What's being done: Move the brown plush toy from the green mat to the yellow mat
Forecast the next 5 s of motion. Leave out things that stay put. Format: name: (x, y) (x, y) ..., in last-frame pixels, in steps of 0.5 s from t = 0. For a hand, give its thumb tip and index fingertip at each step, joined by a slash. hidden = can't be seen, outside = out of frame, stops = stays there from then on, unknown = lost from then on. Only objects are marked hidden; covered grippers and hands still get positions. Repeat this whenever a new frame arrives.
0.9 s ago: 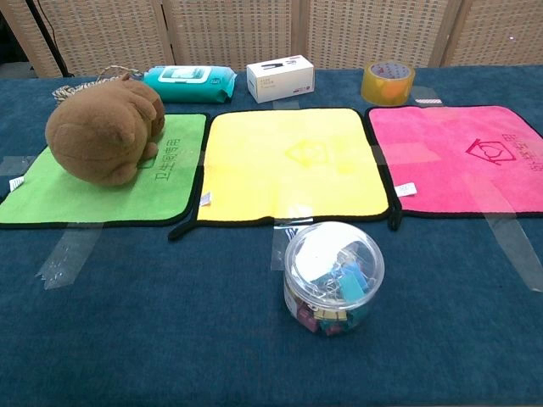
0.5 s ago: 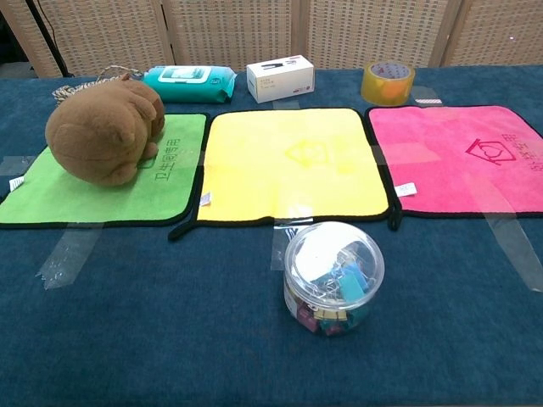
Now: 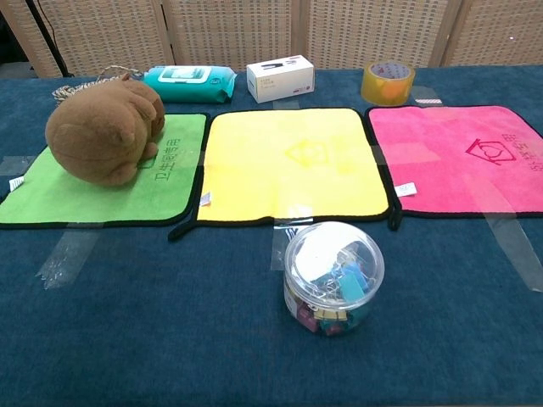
brown plush toy: (105, 131) (105, 131) (105, 131) (111, 134) (147, 140) (172, 141) (153, 139) (154, 139) (165, 140) (217, 148) (251, 151)
five-fingered robot hand: outside (23, 107)/(14, 37) (90, 96)/(86, 54) (115, 92)/(109, 69) (165, 82)/(161, 57) (250, 52)/(242, 22) (156, 19)/(142, 0) (91, 72)/(81, 51) (157, 120)/(149, 96) (224, 114)/(214, 81) (276, 114)/(258, 80)

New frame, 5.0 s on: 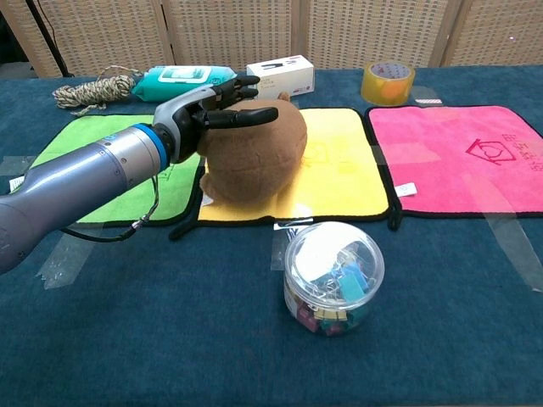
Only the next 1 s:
five-fingered robot hand: (276, 114)/(258, 80) (202, 71)/(193, 23) outside

